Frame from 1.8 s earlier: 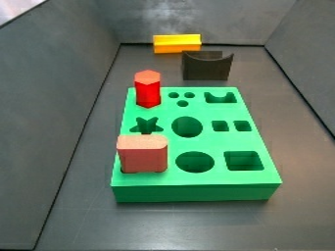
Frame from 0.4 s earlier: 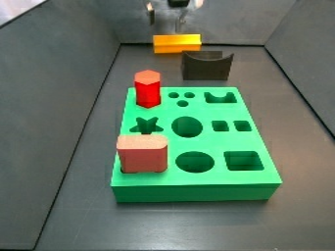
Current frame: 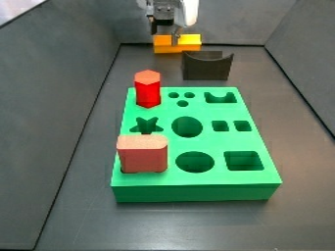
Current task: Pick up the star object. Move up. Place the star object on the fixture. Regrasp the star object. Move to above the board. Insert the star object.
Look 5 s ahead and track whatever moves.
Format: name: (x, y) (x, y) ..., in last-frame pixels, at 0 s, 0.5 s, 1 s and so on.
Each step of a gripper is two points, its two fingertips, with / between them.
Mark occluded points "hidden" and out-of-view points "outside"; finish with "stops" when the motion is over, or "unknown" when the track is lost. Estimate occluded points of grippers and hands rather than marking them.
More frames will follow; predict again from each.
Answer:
yellow star peg: (177, 43) (177, 43) (177, 43) (177, 43) (178, 43) (179, 41) (179, 34) (179, 27) (180, 16) (179, 4) (182, 0)
gripper: (175, 44)/(156, 35) (173, 48)/(160, 36) (172, 45)/(160, 34) (173, 55)/(164, 43) (168, 54)/(164, 48) (169, 52)/(165, 46) (167, 53)/(164, 47) (168, 39)/(165, 34) (169, 26)/(166, 22) (169, 8)/(165, 4) outside

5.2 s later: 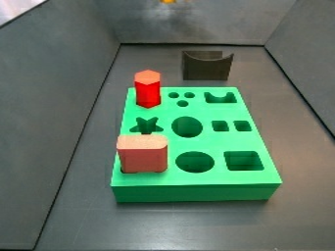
yellow star peg: (183, 0) (196, 2) (196, 7) (204, 6) (210, 7) (211, 11) (209, 17) (209, 19) (208, 38) (208, 46) (209, 47)
gripper: (179, 1)/outside (196, 14)/(184, 11) (203, 17)/(187, 16) (215, 12)/(198, 13) (225, 11)/(208, 13) (225, 10)/(207, 11) (225, 10)/(207, 10) (223, 15)/(206, 15) (219, 45)/(203, 44) (229, 51)/(194, 48) (236, 23)/(198, 20)

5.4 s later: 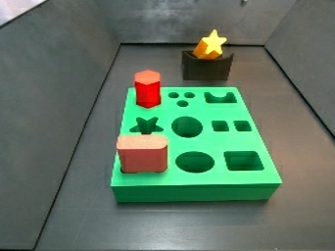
yellow star peg: (209, 47) (209, 47) (209, 47) (209, 47) (209, 47) (209, 47) (209, 47) (209, 47) (209, 47) (208, 47) (210, 24)
gripper: (243, 4)/(202, 0) outside outside outside outside outside outside (236, 12)/(199, 10) (230, 39)/(196, 39) (219, 52)/(205, 52) (223, 26)/(207, 28)

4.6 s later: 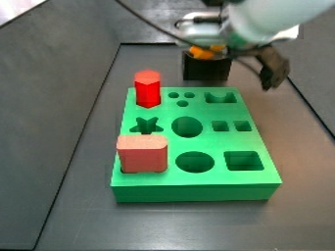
yellow star peg: (207, 47) (210, 18) (211, 3) (198, 0) (176, 0) (157, 1) (151, 8) (147, 44) (146, 63) (144, 78) (143, 88)
gripper: (220, 49)/(205, 50) (224, 18)/(208, 19) outside outside outside outside outside (158, 23)/(128, 18) (155, 56)/(131, 48) (152, 69)/(131, 61) (151, 84)/(130, 75)

